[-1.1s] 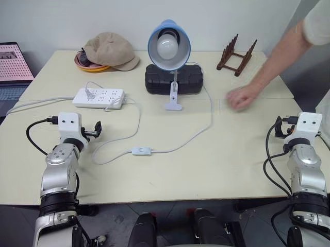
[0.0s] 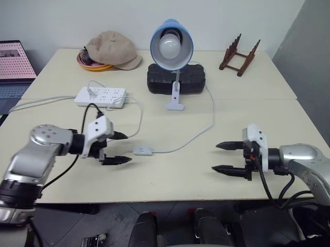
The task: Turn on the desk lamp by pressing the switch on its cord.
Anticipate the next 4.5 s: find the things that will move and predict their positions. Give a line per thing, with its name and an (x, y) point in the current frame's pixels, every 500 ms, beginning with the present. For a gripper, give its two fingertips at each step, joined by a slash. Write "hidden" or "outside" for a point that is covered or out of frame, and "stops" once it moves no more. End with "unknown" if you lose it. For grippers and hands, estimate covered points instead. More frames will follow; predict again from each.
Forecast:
white inline cord switch: (143, 151) (143, 151) (146, 150) (185, 129) (193, 125) (192, 126) (192, 126) (186, 134) (177, 146) (177, 146)
left gripper: (128, 137)/(132, 159) (140, 145)/(140, 162) (142, 146)/(144, 156) (180, 129)/(185, 137) (188, 127)/(193, 135) (187, 127)/(192, 135) (187, 128)/(192, 135) (180, 135)/(185, 142) (170, 144)/(173, 155) (168, 144)/(170, 158)
right gripper: (211, 168)/(216, 146) (207, 171)/(214, 151) (208, 169)/(216, 150) (192, 142)/(195, 137) (186, 130)/(188, 129) (186, 128)/(188, 129) (186, 127)/(188, 129) (193, 138)/(199, 133) (205, 156)/(216, 138) (204, 158)/(214, 137)

